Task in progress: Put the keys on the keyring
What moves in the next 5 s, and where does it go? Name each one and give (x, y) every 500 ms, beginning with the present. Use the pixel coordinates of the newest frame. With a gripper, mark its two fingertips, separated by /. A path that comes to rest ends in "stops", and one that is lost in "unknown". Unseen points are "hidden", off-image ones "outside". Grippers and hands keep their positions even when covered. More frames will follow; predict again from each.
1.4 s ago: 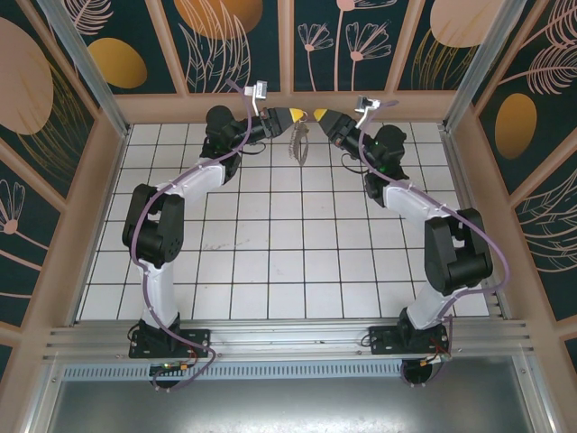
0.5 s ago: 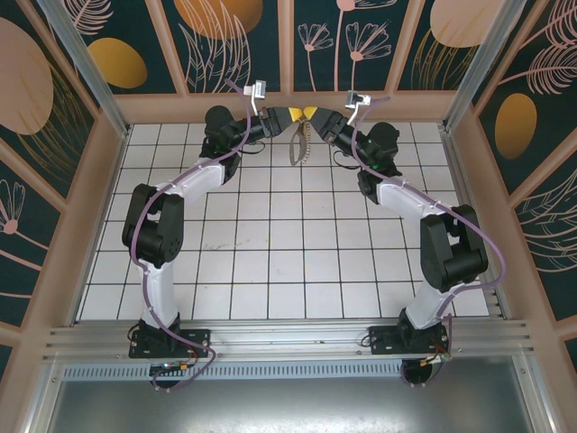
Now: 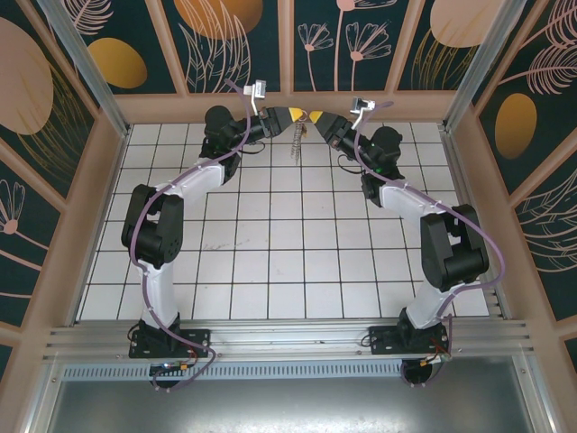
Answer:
robot's right gripper: (312, 113)/(314, 116) (305, 112)/(306, 114) (306, 113)/(306, 113) (308, 117)/(308, 117) (305, 122)/(305, 122) (303, 121)/(303, 121) (303, 120)/(303, 120) (303, 120)/(303, 120) (327, 123)/(331, 124) (309, 158)/(320, 155) (309, 147)/(322, 141)

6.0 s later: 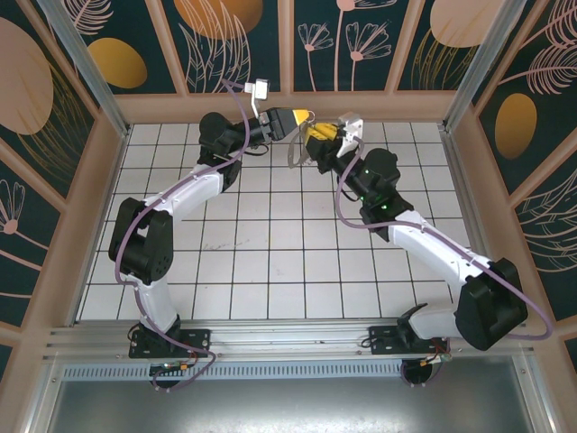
metal key holder plate with rings: (300, 145) (295, 149) (298, 156) (306, 158) (306, 148) (304, 144) (303, 146) (301, 150) (301, 149) (305, 146) (306, 151)
robot's right gripper: (309, 130)/(317, 126) (312, 134)/(312, 134) (312, 135)/(312, 135) (322, 136)/(322, 136) (330, 153)/(339, 150) (326, 153)/(339, 149) (309, 149)/(323, 142) (307, 143)/(321, 136) (309, 142)/(321, 136) (313, 137)/(317, 135) (317, 141)/(317, 141)

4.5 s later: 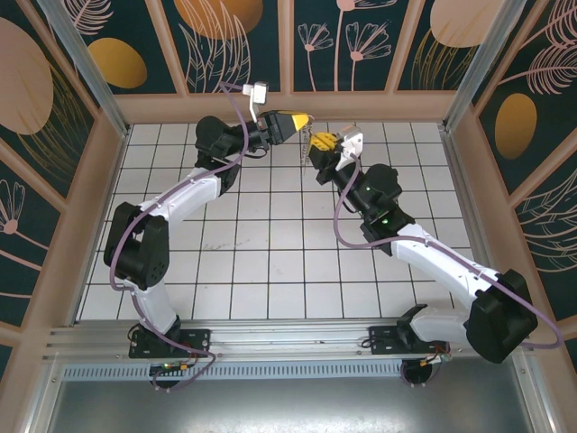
metal key holder plate with rings: (305, 146) (306, 151) (308, 155) (308, 154) (307, 152) (310, 154) (309, 155) (308, 155) (306, 156) (306, 169) (308, 202)
key with yellow tag: (313, 136) (317, 136) (320, 136) (321, 131) (322, 124) (321, 135) (325, 130) (321, 134) (318, 138) (318, 160) (323, 210)
robot's right gripper: (313, 137)/(317, 135) (317, 141)/(317, 141) (324, 138)/(324, 138) (324, 126)/(324, 126) (323, 122)/(323, 122) (324, 134)/(324, 134) (331, 129)/(331, 129) (329, 123)/(329, 123) (332, 121)/(332, 121) (332, 108)/(332, 108) (346, 117)/(346, 117)

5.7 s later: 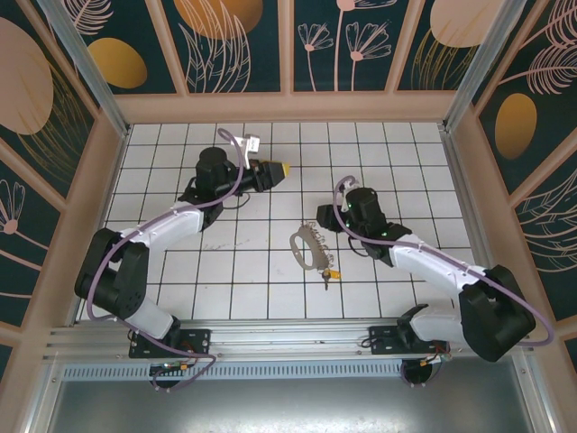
metal key holder plate with rings: (311, 246) (310, 245) (299, 233) (287, 208) (297, 186) (304, 164) (305, 156) (302, 149) (295, 151) (284, 171) (273, 191)
key with yellow tag: (330, 277) (326, 274) (309, 259) (294, 237) (304, 223) (310, 205) (310, 196) (310, 187) (303, 189) (289, 207) (275, 226)
robot's left gripper: (280, 164)/(288, 166) (274, 181)/(283, 182) (274, 183)/(282, 183) (273, 186)/(282, 186) (269, 173)/(279, 176) (267, 169)/(277, 172) (258, 159)/(270, 163) (255, 166)/(267, 171) (254, 169)/(267, 175) (242, 153)/(257, 159) (242, 154)/(257, 160)
robot's right gripper: (321, 210)/(334, 210) (321, 243)/(334, 243) (309, 233)/(309, 233) (294, 208)/(294, 208) (309, 184)/(309, 184) (319, 163)/(319, 163) (320, 160)/(320, 160) (316, 161)/(316, 161) (306, 149)/(306, 149) (263, 196)/(263, 196) (278, 200)/(278, 200)

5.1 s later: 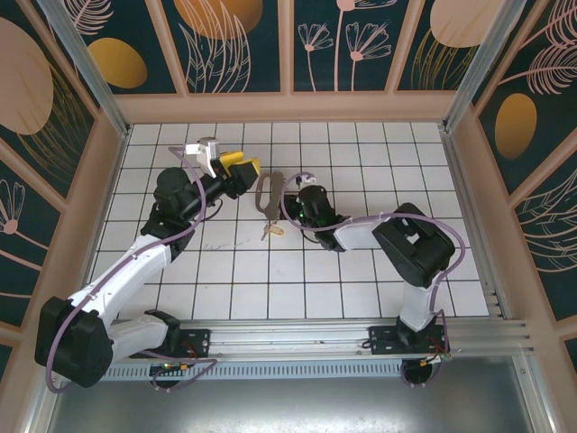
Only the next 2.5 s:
metal key holder plate with rings: (270, 196) (269, 188) (269, 182) stops
key with yellow tag: (271, 231) (270, 220) (270, 213) stops
robot's left gripper: (242, 154)/(256, 160) (243, 155)/(257, 160) (244, 159)/(257, 163) (227, 157)/(252, 159) (155, 181)/(189, 171) (144, 208)/(177, 198)
robot's right gripper: (282, 197)/(282, 197) (281, 182)/(281, 182) (278, 161)/(290, 164) (304, 168)/(329, 171) (404, 177)/(431, 193) (410, 200)/(439, 214)

